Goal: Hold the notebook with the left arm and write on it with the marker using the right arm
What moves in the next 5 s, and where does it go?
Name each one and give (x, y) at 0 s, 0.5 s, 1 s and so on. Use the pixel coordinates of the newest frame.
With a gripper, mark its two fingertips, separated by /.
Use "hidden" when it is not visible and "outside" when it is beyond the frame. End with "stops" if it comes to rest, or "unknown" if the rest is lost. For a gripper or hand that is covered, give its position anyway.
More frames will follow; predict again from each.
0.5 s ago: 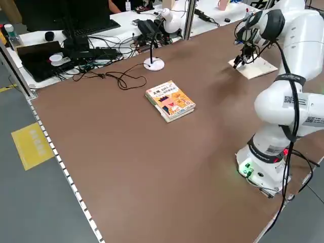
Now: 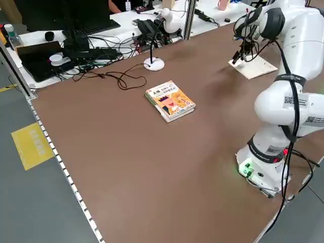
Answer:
black two-finger robot gripper: (233, 64)/(242, 60) (228, 53)/(238, 50) (223, 43)/(233, 40) (214, 31)/(225, 28) (203, 19)/(215, 17) (191, 15)/(205, 13) (180, 13)/(196, 12) outside outside outside outside

